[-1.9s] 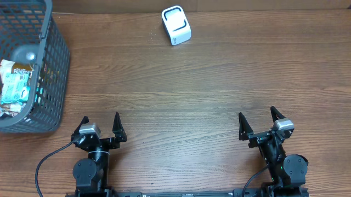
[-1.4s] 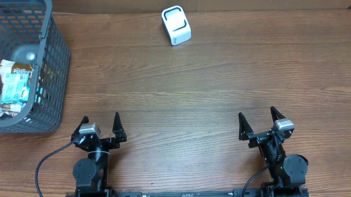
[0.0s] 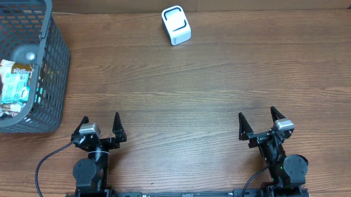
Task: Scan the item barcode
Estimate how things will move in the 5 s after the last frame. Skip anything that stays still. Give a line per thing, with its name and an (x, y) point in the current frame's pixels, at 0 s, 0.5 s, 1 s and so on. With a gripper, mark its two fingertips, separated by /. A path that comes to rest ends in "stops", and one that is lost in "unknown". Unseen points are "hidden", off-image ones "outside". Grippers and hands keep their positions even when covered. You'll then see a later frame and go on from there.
robot's left gripper: (88, 117)/(116, 114) (88, 117)/(116, 114) (73, 108)/(107, 106) outside/(61, 129) outside/(66, 19) (26, 1)/(74, 5) outside/(2, 47) outside/(13, 78) outside/(20, 79) (1, 99)/(24, 76) (10, 103)/(32, 81)

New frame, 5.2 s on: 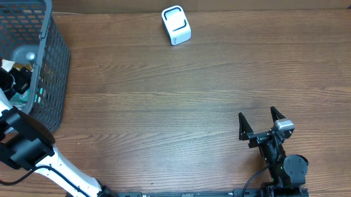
green and white cup-shaped container: (37, 97) (37, 96) (37, 100) (36, 103) (32, 102) (14, 86) (15, 63) (55, 48) (102, 53) (143, 71) (185, 89)
robot's left gripper: (18, 108)/(39, 87) (26, 106)/(45, 85) (25, 112)/(45, 91) (22, 116)/(43, 95) (31, 115)/(44, 103) (4, 91)/(17, 77) outside/(11, 50) (48, 39)/(63, 28) (126, 53)/(145, 51) (172, 91)/(187, 95) (192, 89)/(206, 93)

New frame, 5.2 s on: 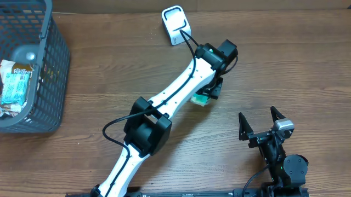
green and white cup-shaped container: (202, 96) (205, 101) (206, 99) (206, 98) (206, 98) (206, 98) (205, 98) (209, 96) (214, 94) stops
robot's left gripper: (196, 91)/(211, 95) (196, 95)/(215, 101) (194, 88)/(219, 96) (198, 93)/(211, 97) (200, 91)/(213, 95) (190, 89)/(215, 97) (193, 94)/(215, 102) (202, 92)/(216, 96) (203, 92)/(226, 99) (198, 77)/(224, 84) (111, 13)/(148, 14)

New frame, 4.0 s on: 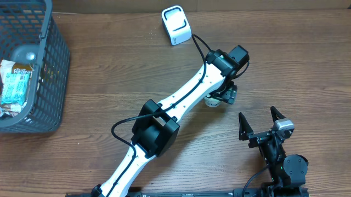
yellow bottle with silver cap: (41, 66) (41, 66) (41, 66) (41, 66) (41, 66) (41, 67) (38, 64) (26, 38) (72, 51) (132, 74) (180, 93)
robot's left gripper: (203, 92)/(226, 99) (198, 77)/(224, 84) (111, 13)/(148, 14) outside/(31, 6) outside/(30, 46) (35, 68)/(48, 63) (30, 64)/(41, 59) outside/(9, 28) (85, 27)/(100, 25) (156, 66)/(170, 66) (176, 87)/(188, 87)

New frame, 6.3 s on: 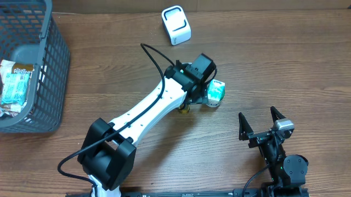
robot's left gripper: (171, 97)/(198, 96) (173, 76)/(203, 76) (144, 70)/(175, 66) (139, 70)/(170, 66) stops

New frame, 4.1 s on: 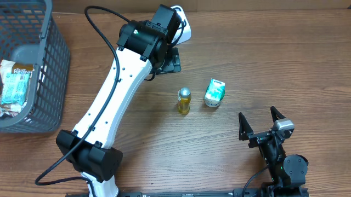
robot's left gripper: (139, 70)/(170, 66) (139, 70)/(170, 66) (139, 70)/(170, 66) (139, 70)/(170, 66) (143, 60)/(173, 55) (109, 31)/(134, 31) outside/(24, 17) outside outside/(25, 77) (1, 86)/(32, 82) (0, 94)/(30, 90)

